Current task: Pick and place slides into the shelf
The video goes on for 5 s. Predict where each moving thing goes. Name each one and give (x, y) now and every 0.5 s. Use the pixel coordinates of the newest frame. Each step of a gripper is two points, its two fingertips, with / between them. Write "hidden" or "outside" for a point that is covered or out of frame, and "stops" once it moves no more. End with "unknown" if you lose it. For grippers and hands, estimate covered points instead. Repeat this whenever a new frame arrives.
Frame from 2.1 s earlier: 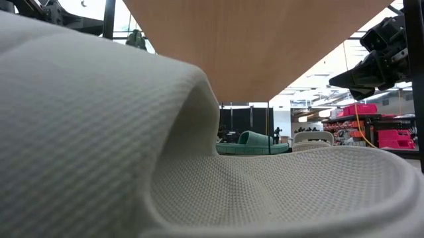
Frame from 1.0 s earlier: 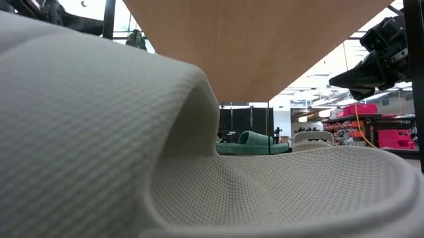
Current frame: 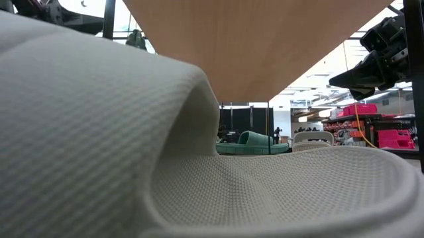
left gripper: (110, 22)/(110, 26) (110, 25)/(110, 27) (109, 22)/(108, 25) (107, 13)/(106, 15) (105, 4)/(104, 5) outside outside outside outside outside outside
right gripper: (329, 81)/(330, 84) (329, 77)/(330, 81) (329, 75)/(330, 79) outside outside outside (364, 54)/(369, 56) (365, 60)/(370, 62) (365, 70)/(371, 73) (365, 79)/(372, 83) (365, 83)/(372, 87)

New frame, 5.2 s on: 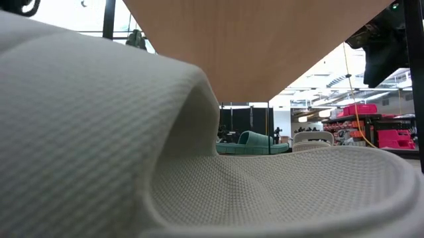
right gripper: (365, 83)/(372, 87) (363, 85)/(370, 89) (361, 86)/(368, 90) (359, 87)/(366, 91) (357, 88)/(363, 91) (354, 89)/(361, 92) stops

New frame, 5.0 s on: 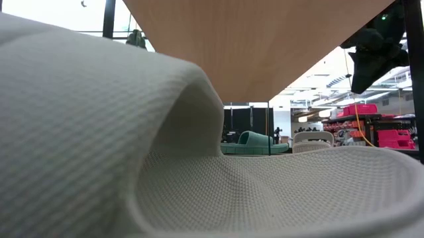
right gripper: (352, 91)/(358, 94) (356, 89)/(363, 91) (364, 75)/(370, 79) (366, 65)/(371, 70) (364, 63)/(368, 68) stops

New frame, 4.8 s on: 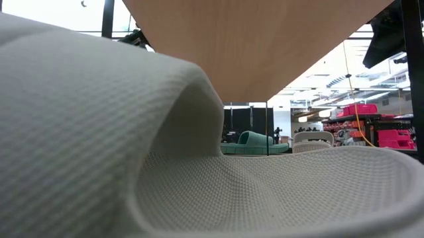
left gripper: (182, 30)/(178, 37) (184, 30)/(181, 36) (187, 31)/(184, 38) (191, 23)/(171, 58) (186, 15)/(168, 38) (164, 1)/(147, 15) outside outside outside (43, 56)/(30, 59) (49, 56)/(35, 59)
right gripper: (363, 63)/(368, 68) (363, 63)/(368, 68) (362, 63)/(367, 68) (362, 63)/(367, 68) (363, 63)/(368, 68) (363, 63)/(368, 68) (360, 65)/(366, 71) (358, 67)/(364, 73) (356, 69)/(362, 74) (354, 71)/(360, 76) (322, 74)/(328, 84)

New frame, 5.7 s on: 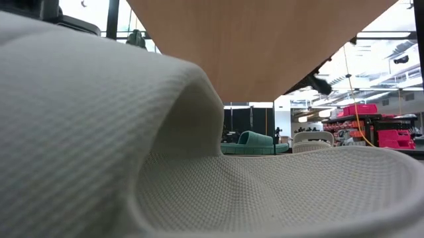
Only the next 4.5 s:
green slide: (251, 143) (251, 143) (251, 143) (251, 143) (251, 143) (250, 143) (247, 134) (242, 112) (238, 94) hidden
left gripper: (56, 56)/(43, 59) (63, 56)/(50, 59) (79, 56)/(66, 59) (91, 56)/(80, 59) (98, 56)/(88, 59) (102, 56)/(93, 59) (105, 56)/(95, 59) (105, 56)/(95, 59) (111, 55)/(102, 58) (144, 48)/(138, 52)
right gripper: (277, 78)/(282, 95) (267, 109)/(275, 117) (264, 121)/(276, 130) (272, 125)/(284, 130) (276, 142)/(288, 145) (277, 146)/(287, 150) (276, 135)/(282, 139) (271, 108)/(276, 112) (266, 86)/(272, 91) outside

